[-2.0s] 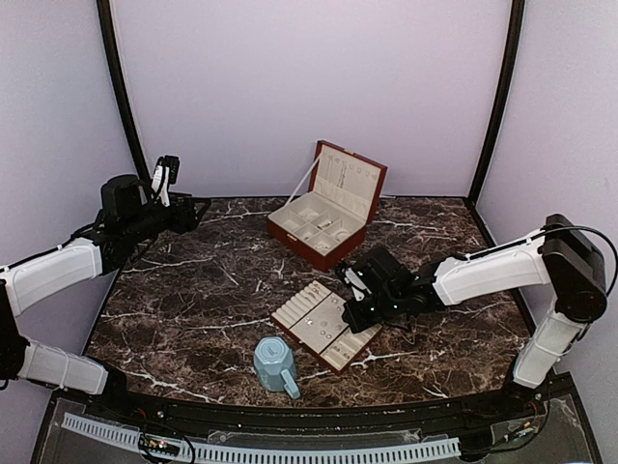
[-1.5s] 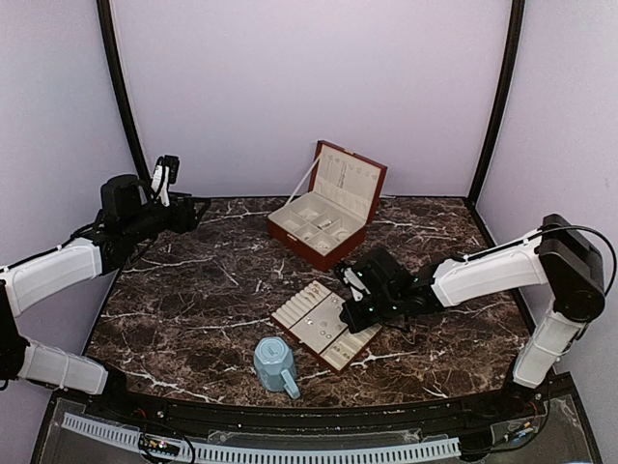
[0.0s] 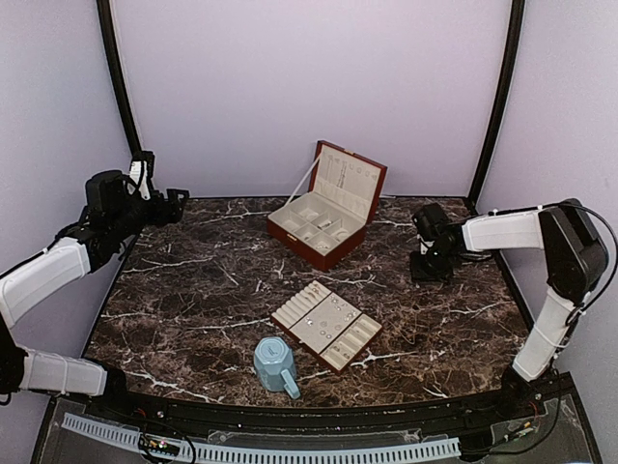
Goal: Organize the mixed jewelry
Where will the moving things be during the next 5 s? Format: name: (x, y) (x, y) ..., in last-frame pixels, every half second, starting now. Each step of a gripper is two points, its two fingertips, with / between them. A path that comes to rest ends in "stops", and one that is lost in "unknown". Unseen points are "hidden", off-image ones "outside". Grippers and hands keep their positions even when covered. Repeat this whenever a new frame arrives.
small earring: (417, 285) (417, 285) (417, 285) (394, 265) (371, 244) (347, 223) (328, 209) (324, 206) (321, 209) stops
robot's left gripper: (158, 193)/(187, 193) (157, 192)/(186, 193) (158, 192)/(187, 193) (158, 192)/(187, 193) (173, 183)/(199, 186) (268, 202)/(286, 217) (302, 199)/(313, 214) (313, 206)/(321, 217) (318, 210)/(323, 218) stops
robot's right gripper: (413, 276)/(428, 276) (415, 274)/(422, 273) (415, 280)/(421, 280) (416, 281)/(417, 281) (404, 252)/(405, 252) (344, 221)/(345, 221) (329, 207)/(329, 207) (325, 203)/(326, 203) (321, 205)/(321, 206) stops

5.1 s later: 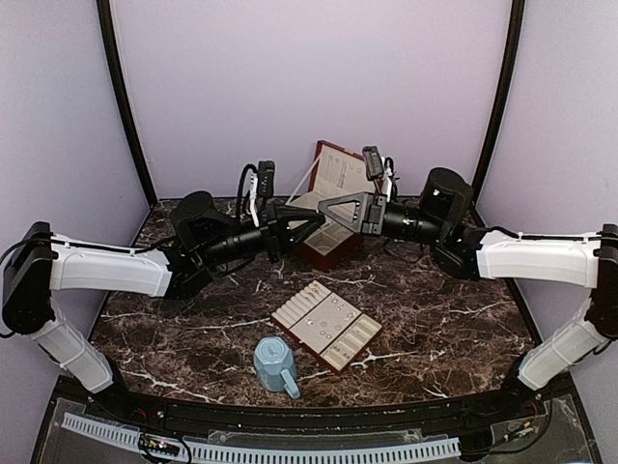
small earring: (320, 212) (321, 213) (319, 225) (314, 243) hidden hidden hidden hidden hidden hidden hidden
robot's left gripper: (321, 214)/(323, 217) (320, 214)/(322, 216) (317, 218)/(319, 220) (309, 244)/(311, 247) (326, 291)/(327, 295) (317, 309)/(317, 313) (313, 310)/(313, 313) stops
robot's right gripper: (318, 208)/(319, 208) (318, 208)/(319, 209) (331, 206)/(334, 208) (367, 211)/(372, 215) (381, 220)/(387, 223) (384, 222)/(389, 225) (380, 227)/(385, 230) stops

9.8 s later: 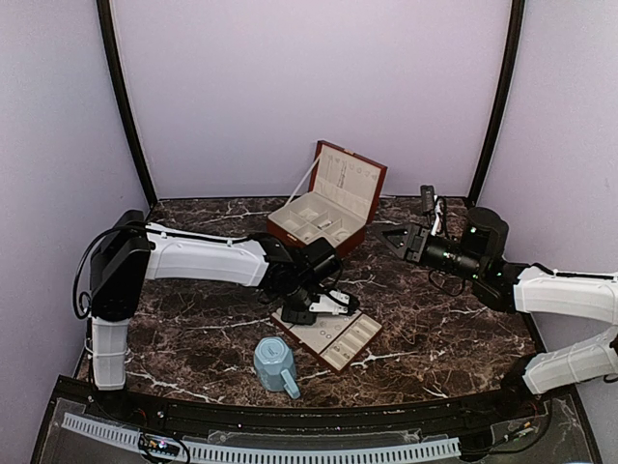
robot's left gripper: (309, 308)/(309, 311) (309, 308)/(309, 311) (310, 309)/(309, 313) (311, 304)/(310, 314) (312, 300)/(311, 315) (302, 272)/(307, 291) (237, 221)/(251, 229) (217, 215)/(232, 221) stops
robot's right gripper: (375, 231)/(381, 235) (375, 231)/(381, 235) (375, 231)/(381, 235) (375, 232)/(381, 235) (375, 233)/(381, 236) (357, 246)/(367, 247) (317, 274)/(326, 274) (303, 295)/(312, 295) (304, 302)/(313, 301) (304, 306)/(312, 305) (304, 308)/(311, 307)

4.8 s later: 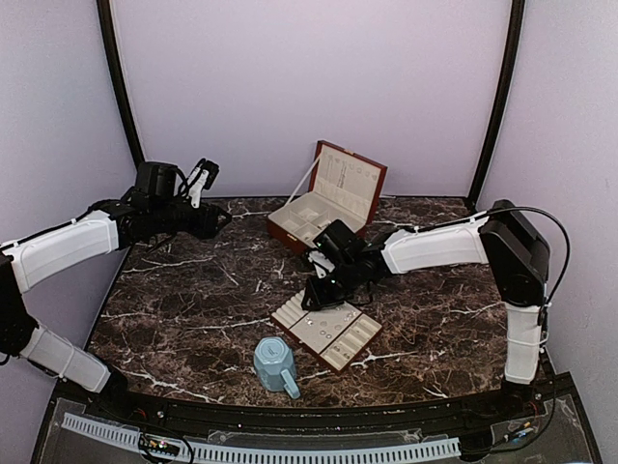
small earring: (311, 308) hidden hidden hidden hidden hidden hidden hidden hidden (295, 263) (295, 259)
robot's left gripper: (215, 212)/(230, 218) (216, 212)/(231, 218) (218, 214)/(233, 219) (225, 223)/(238, 227) (267, 248)/(276, 252) (287, 277)/(295, 278) (292, 278)/(297, 279) (295, 281)/(296, 281) (295, 280)/(295, 280) (294, 267)/(294, 268) (295, 265)/(295, 266)
robot's right gripper: (303, 308)/(311, 306) (305, 308)/(311, 306) (305, 309)/(310, 306) (309, 304)/(311, 303) (310, 280)/(311, 280) (306, 270)/(307, 270) (298, 273)/(299, 273) (296, 274)/(297, 273) (291, 264)/(309, 260) (298, 265)/(308, 266) (295, 256)/(300, 257)

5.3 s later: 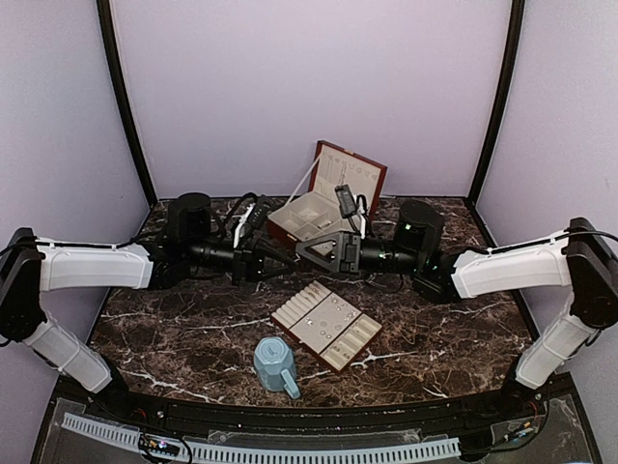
small earring: (296, 261) (296, 262) (296, 263) (295, 262) (296, 260) (306, 270) (313, 304) (310, 309) hidden hidden hidden
robot's left gripper: (296, 267)/(296, 267) (296, 267)/(296, 267) (296, 268)/(296, 269) (296, 269)/(296, 269) (297, 267)/(296, 270) (265, 229)/(271, 245) (215, 201)/(233, 209) stops
robot's right gripper: (297, 250)/(300, 250) (296, 257)/(299, 256) (293, 255)/(295, 254) (293, 257)/(294, 256) (294, 256)/(295, 255) (310, 263)/(312, 262) (314, 304)/(317, 303) stops

